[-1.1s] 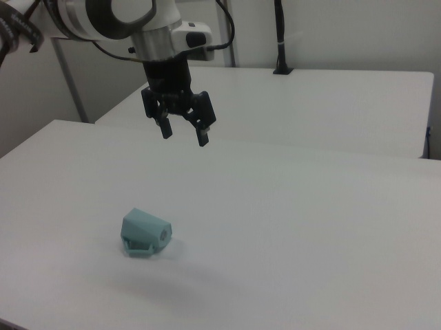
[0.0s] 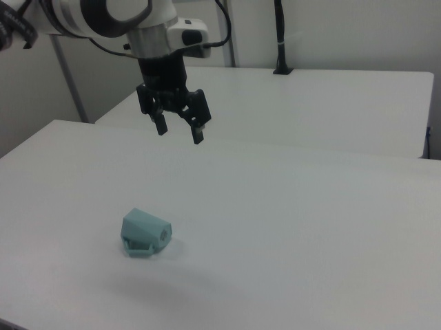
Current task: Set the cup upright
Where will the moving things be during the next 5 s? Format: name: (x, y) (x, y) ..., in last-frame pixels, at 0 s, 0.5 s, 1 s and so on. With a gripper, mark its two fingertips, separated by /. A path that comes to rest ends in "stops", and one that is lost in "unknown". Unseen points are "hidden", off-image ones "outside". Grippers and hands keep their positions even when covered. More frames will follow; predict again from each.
teal cup: (146, 232) (146, 232) (146, 232) (146, 232) (146, 232) (146, 232) (146, 232) (146, 232) (147, 224) (148, 211) (149, 198)
robot gripper: (163, 133)/(198, 142) (126, 128)/(156, 130) (94, 136)/(116, 128) (94, 165)/(108, 151) (103, 198)/(111, 179) (115, 210)/(124, 190) (127, 223)/(136, 202) (138, 225)/(144, 214) (144, 217)/(149, 212) (148, 206)/(152, 202) (152, 195)/(156, 191)

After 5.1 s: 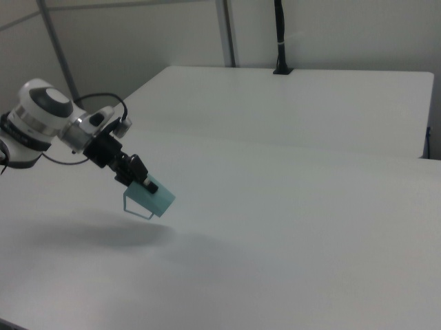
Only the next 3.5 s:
teal cup: (149, 197) (162, 200) (175, 203) (176, 210) (176, 217) stops
robot gripper: (152, 193)/(156, 190) (168, 199)/(172, 199) (184, 205)/(187, 208) (180, 211)/(188, 219) (175, 218)/(189, 230) (175, 200)/(194, 215) (179, 160)/(204, 177) (181, 133)/(211, 151)

